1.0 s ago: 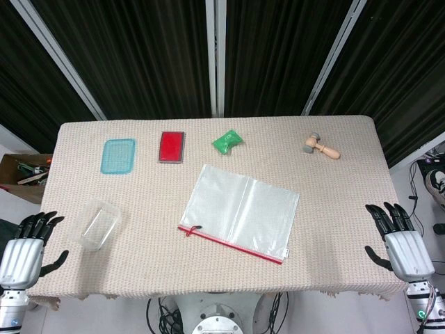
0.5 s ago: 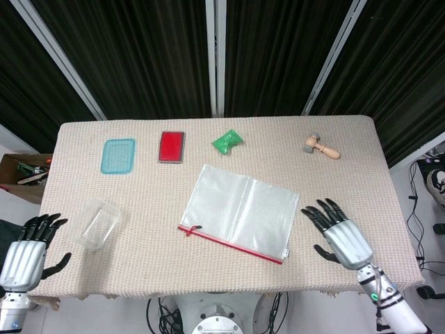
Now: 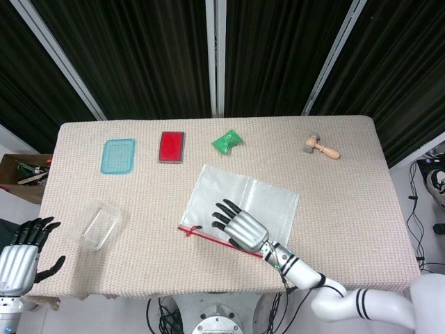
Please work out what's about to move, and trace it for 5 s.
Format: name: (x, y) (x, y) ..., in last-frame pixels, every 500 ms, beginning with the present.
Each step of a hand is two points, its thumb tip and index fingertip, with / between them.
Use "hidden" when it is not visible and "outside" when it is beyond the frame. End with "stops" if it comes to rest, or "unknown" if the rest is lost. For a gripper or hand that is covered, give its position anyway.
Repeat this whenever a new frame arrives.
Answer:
left robot hand: (64, 257)/(60, 223) (60, 258)/(56, 225) (60, 259)/(56, 225) (65, 258)/(61, 224) (111, 244)/(113, 209) (162, 232)/(174, 201) (182, 230)/(187, 205) (190, 230)/(193, 210) (193, 228)/(196, 212) (193, 226)/(193, 214) (191, 223)/(190, 216)
right robot hand: (229, 240)/(212, 224) (202, 232)/(189, 219) (196, 232)/(184, 222) (194, 231)/(182, 221) (196, 228)/(184, 220) (196, 224)/(184, 218) (194, 226)/(181, 220) (194, 226)/(182, 220) (195, 226)/(183, 219) (198, 228)/(186, 223) (206, 232)/(197, 229)

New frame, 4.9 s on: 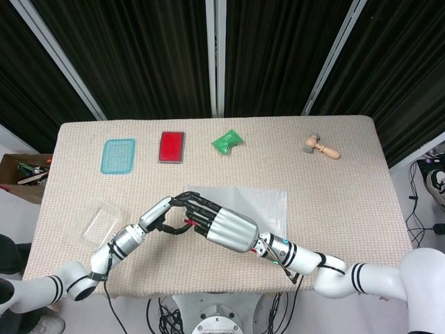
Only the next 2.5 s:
clear mesh pouch with red zipper: (238, 216) (234, 216) (232, 214) (221, 206) (217, 199) (222, 203)
left robot hand: (191, 224)/(191, 216) (188, 221)/(187, 216) (185, 216)/(184, 211) (168, 201)/(166, 196) (157, 196)/(155, 191) (155, 209)/(157, 185)
right robot hand: (204, 231)/(195, 228) (214, 237)/(205, 235) (220, 239)/(211, 235) (246, 244)/(239, 242) (281, 250)/(274, 247) (303, 250)/(285, 222)

